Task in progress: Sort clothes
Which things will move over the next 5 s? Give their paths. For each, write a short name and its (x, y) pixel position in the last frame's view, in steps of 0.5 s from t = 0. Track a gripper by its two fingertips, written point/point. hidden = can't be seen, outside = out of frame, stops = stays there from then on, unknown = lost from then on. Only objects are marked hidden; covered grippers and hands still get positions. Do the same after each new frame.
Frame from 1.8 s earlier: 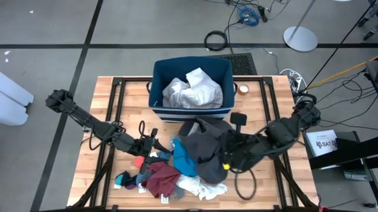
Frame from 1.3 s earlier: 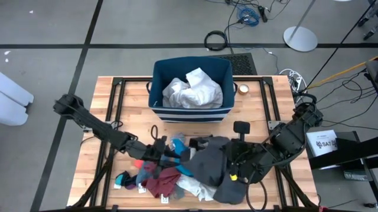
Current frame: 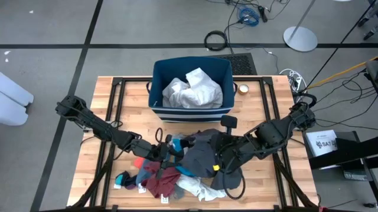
dark grey garment: (209, 158) (209, 156) (211, 154) (212, 152) (211, 149) (213, 146) (216, 141) (223, 139) (225, 137) (223, 133) (223, 130)
robot's left gripper: (184, 158)/(182, 166) (183, 170)/(182, 171) (186, 169)/(186, 169) (193, 154)/(193, 154) (193, 154)/(193, 154) (193, 152)/(191, 158) (180, 139)/(177, 148) (173, 146)/(171, 154) (171, 146)/(169, 154) (178, 138)/(177, 146) (177, 132)/(178, 141)
robot's right gripper: (208, 140)/(208, 140) (207, 140)/(207, 140) (209, 134)/(210, 125) (204, 157)/(207, 145) (192, 157)/(196, 147) (200, 152)/(200, 152) (218, 135)/(218, 135) (232, 119)/(232, 119) (232, 116)/(232, 116) (235, 106)/(235, 106) (236, 105)/(236, 105)

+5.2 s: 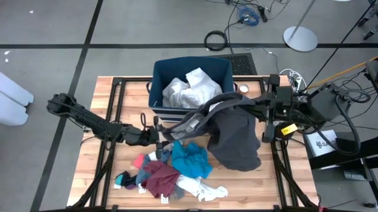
dark grey garment: (223, 128) (224, 126) (223, 126) (221, 126) (203, 124) (207, 140) (208, 146) (210, 152) (210, 156) stops
robot's left gripper: (177, 132)/(178, 140) (177, 131)/(178, 139) (177, 129)/(178, 137) (177, 139)/(177, 139) (161, 117)/(161, 117) (186, 140)/(186, 140) (193, 157)/(193, 158) (194, 156)/(194, 156) (193, 159)/(193, 159) (193, 161)/(193, 161) (196, 158)/(196, 159)
robot's right gripper: (238, 103)/(238, 103) (240, 101)/(240, 101) (240, 101)/(240, 101) (240, 101)/(240, 101) (246, 99)/(246, 99) (230, 128)/(230, 128) (213, 153)/(213, 153) (210, 162)/(210, 162) (210, 164)/(210, 164) (210, 163)/(210, 163) (206, 161)/(206, 161)

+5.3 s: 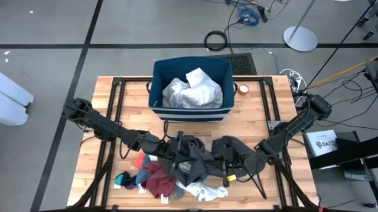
dark grey garment: (208, 158) (206, 158) (204, 157) (203, 157) (202, 157) (201, 157) (197, 157) (196, 157) (196, 157) (201, 154) (201, 137)
robot's left gripper: (197, 160)/(197, 160) (198, 155)/(198, 156) (198, 150)/(197, 154) (176, 137)/(174, 145) (170, 138)/(167, 146) (172, 140)/(168, 148) (186, 144)/(180, 158) (197, 142)/(192, 157) (204, 147)/(199, 160) (200, 150)/(200, 151) (188, 126)/(188, 127)
robot's right gripper: (203, 160)/(203, 158) (194, 166)/(195, 155) (191, 153)/(191, 149) (197, 148)/(197, 146) (207, 154)/(206, 153) (207, 157)/(206, 155) (201, 155)/(201, 154) (200, 152)/(200, 150) (199, 152)/(199, 151) (207, 151)/(204, 142) (233, 144)/(228, 133)

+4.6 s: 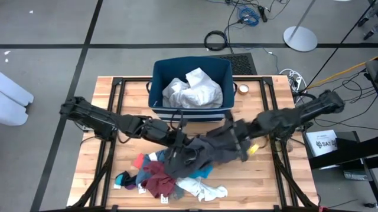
dark grey garment: (202, 153) (200, 133) (188, 76) (188, 83) (187, 89) (185, 90) (183, 91) (184, 92) stops
robot's left gripper: (198, 147)/(197, 149) (183, 117)/(183, 119) (172, 39)/(173, 40) (194, 61)/(195, 63) (202, 77)/(203, 78) (193, 87)/(193, 88) (191, 78)/(191, 82) (188, 67)/(189, 75) (161, 83)/(162, 90) (162, 128)/(161, 137) (173, 157)/(172, 165)
robot's right gripper: (214, 148)/(211, 137) (235, 145)/(230, 134) (254, 140)/(247, 129) (260, 136)/(254, 125) (255, 138)/(249, 128) (254, 140)/(248, 130) (253, 141)/(247, 130) (251, 137)/(246, 126) (241, 141)/(237, 130) (217, 161)/(214, 150) (204, 163)/(207, 155)

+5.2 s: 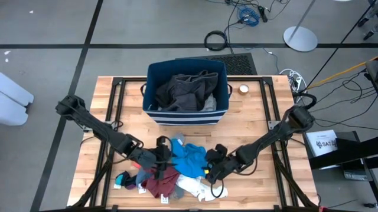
bright blue garment: (191, 160) (191, 160) (190, 158) (189, 156) (188, 153) (188, 150) (188, 149) (187, 148) (186, 153) stops
robot's left gripper: (178, 157)/(178, 164) (182, 160)/(182, 168) (185, 159)/(184, 167) (186, 159)/(185, 167) (186, 152)/(187, 159) (184, 146)/(186, 154) (182, 144)/(183, 151) (182, 140)/(183, 145) (182, 144)/(182, 144) (179, 143)/(179, 143) (179, 143)/(179, 144)
robot's right gripper: (202, 167)/(205, 160) (204, 169)/(207, 163) (200, 171)/(204, 165) (197, 167)/(197, 166) (193, 155)/(193, 155) (188, 149)/(188, 149) (185, 145)/(185, 145) (185, 146)/(185, 146) (191, 157)/(192, 156) (198, 165)/(201, 158) (193, 168)/(195, 161)

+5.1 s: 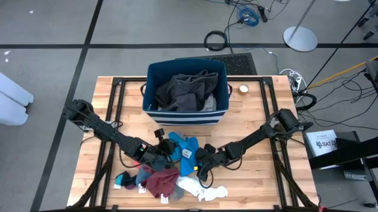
bright blue garment: (186, 153) (189, 149) (191, 151) (192, 155) (193, 159) (192, 162) (197, 159) (197, 156) (198, 156) (197, 154) (190, 132)
robot's left gripper: (179, 144)/(179, 144) (183, 144)/(183, 144) (196, 155)/(196, 155) (196, 155)/(196, 156) (195, 151)/(195, 153) (195, 156)/(195, 158) (197, 152)/(195, 158) (200, 149)/(198, 158) (201, 149)/(200, 150) (198, 148)/(198, 149) (183, 125)/(183, 126)
robot's right gripper: (193, 168)/(195, 162) (197, 155)/(197, 155) (195, 153)/(195, 153) (195, 153)/(195, 153) (199, 154)/(199, 154) (198, 151)/(198, 151) (198, 152)/(198, 152) (197, 149)/(197, 149) (197, 148)/(197, 148) (207, 151)/(207, 142) (220, 156)/(220, 145)

